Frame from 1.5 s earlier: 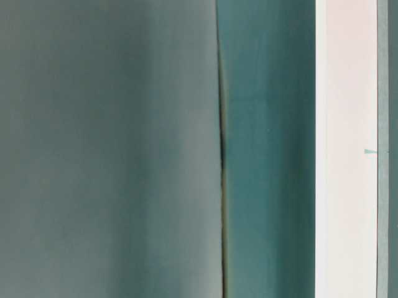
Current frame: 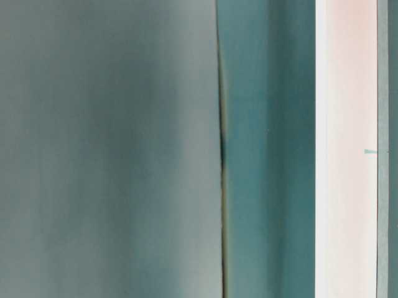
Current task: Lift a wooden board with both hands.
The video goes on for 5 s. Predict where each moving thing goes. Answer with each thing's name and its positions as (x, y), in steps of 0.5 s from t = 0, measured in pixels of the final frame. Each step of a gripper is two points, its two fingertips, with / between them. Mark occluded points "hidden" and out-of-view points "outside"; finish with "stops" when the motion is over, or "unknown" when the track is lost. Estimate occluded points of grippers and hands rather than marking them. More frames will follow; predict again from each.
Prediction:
pale wooden board: (346, 150) (346, 150) (346, 150) (346, 150) (346, 150) (346, 150) (346, 150) (346, 150) (346, 150) (345, 150) (321, 148)
left gripper: outside outside (195, 287)/(192, 294) (233, 290)/(229, 296) (271, 292)/(268, 297) (280, 296)/(275, 297) outside outside outside outside outside

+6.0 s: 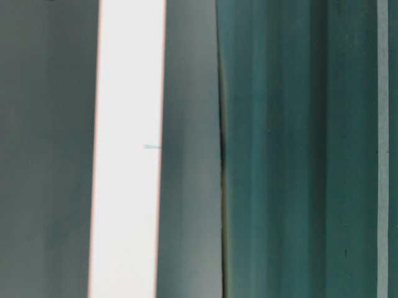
pale wooden board: (127, 147) hidden hidden hidden hidden hidden (26, 148) (142, 149) (208, 149) (274, 149) (311, 150)

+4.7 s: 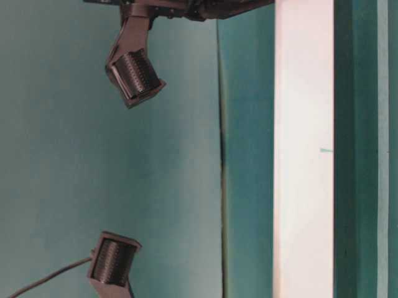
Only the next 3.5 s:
pale wooden board: (303, 149) (318, 151) (332, 152) (340, 151) (345, 150) (344, 150) (343, 152) (343, 154)
right gripper: (287, 0)/(281, 0) (302, 0)/(295, 0) (316, 0)/(310, 0) outside outside outside outside outside

